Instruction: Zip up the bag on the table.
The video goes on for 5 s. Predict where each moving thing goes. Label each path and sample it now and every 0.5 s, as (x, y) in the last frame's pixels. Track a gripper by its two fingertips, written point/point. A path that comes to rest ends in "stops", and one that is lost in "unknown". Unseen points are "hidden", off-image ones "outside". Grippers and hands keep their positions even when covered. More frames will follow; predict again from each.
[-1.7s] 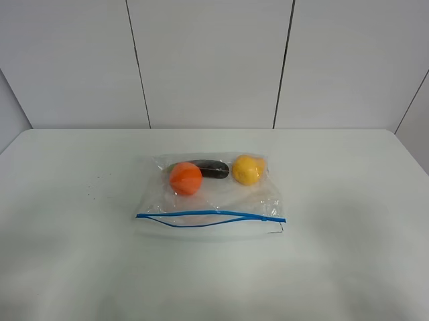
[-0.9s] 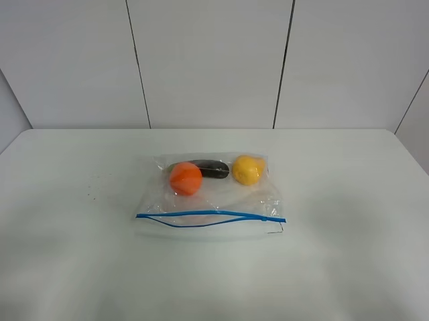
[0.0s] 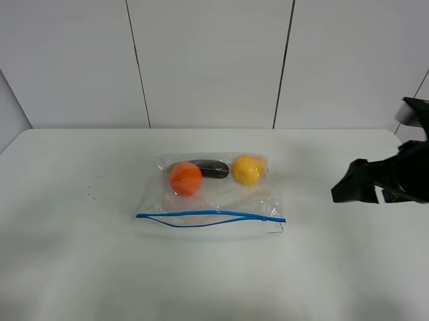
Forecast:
clear zip bag with blue zipper, containing produce: (211, 190) (211, 190) (211, 190) (211, 190) (211, 189) (211, 188) (210, 187) (210, 183) (213, 175) (215, 167) (216, 163)
right gripper: (332, 196)/(384, 197) (300, 189)/(329, 201) (280, 187)/(295, 206) (278, 192)/(291, 210) (267, 196)/(278, 210) (263, 199)/(271, 210) (265, 201)/(269, 208) (266, 198)/(267, 203) (266, 184)/(267, 188) (266, 169)/(267, 174) (266, 163)/(267, 167)

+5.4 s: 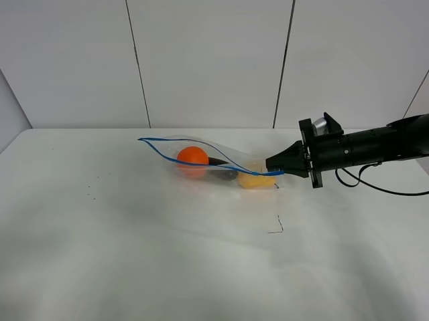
left gripper: outside outside outside (170, 133)/(161, 168) (224, 124)/(231, 201) (254, 141)/(251, 211) (256, 149)/(256, 207) (261, 155)/(259, 195) (259, 173)/(258, 178) stops

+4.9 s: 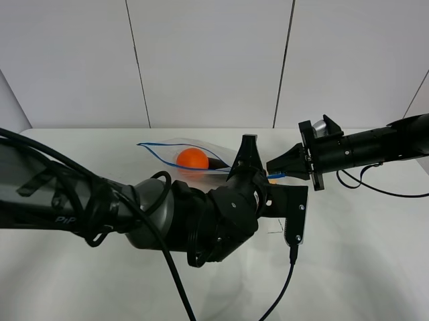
left gripper: (257, 175)/(257, 177) (257, 175)/(257, 177) (251, 169)/(251, 172) (240, 161)/(240, 164) (223, 155)/(223, 158) (205, 149)/(205, 152) (187, 143)/(187, 146) (171, 138)/(171, 141) (161, 135)/(161, 138) (156, 134)/(156, 136) (153, 133)/(154, 136)

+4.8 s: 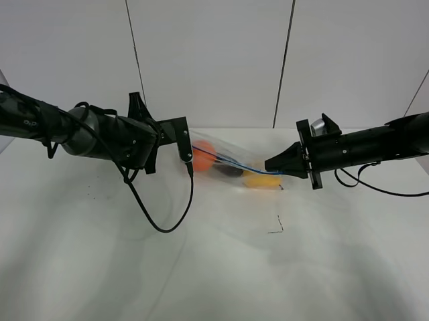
left gripper: (155, 133)/(155, 136) (151, 133)/(152, 135) (146, 131)/(149, 138) (142, 124)/(138, 140) (120, 112)/(108, 132) (47, 84)/(37, 106) outside outside outside outside outside

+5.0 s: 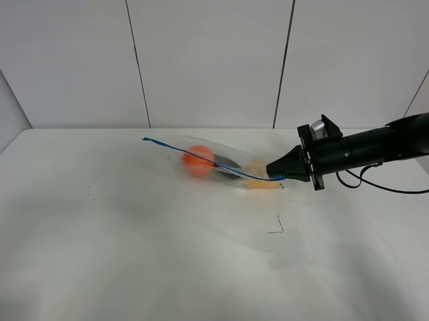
clear zip bag with blue zipper, containing produce: (215, 164) (215, 164) (215, 164) (215, 164) (215, 164) (215, 164) (215, 164) (215, 164) (215, 165) (214, 167) (214, 183)
right gripper: (266, 169)/(268, 173) (266, 169)/(268, 173) (266, 169)/(268, 173) (266, 169)/(268, 173) (266, 169)/(268, 173) (266, 169)/(268, 173) (266, 169)/(268, 173) (264, 164)/(270, 177) (260, 154)/(274, 185) (260, 157)/(276, 188) (267, 165)/(287, 188)

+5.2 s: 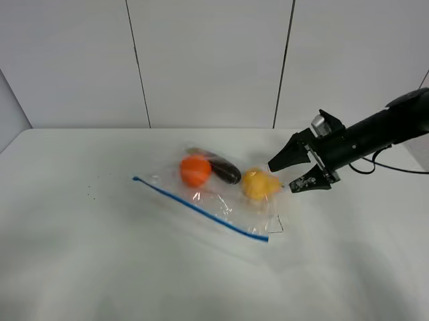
clear zip bag with blue zipper, containing produce: (214, 190) (214, 200) stops
right gripper: (269, 167)/(290, 188) (346, 166)/(391, 165) (389, 123)/(428, 122) (417, 93)/(428, 94) outside outside outside outside outside outside outside

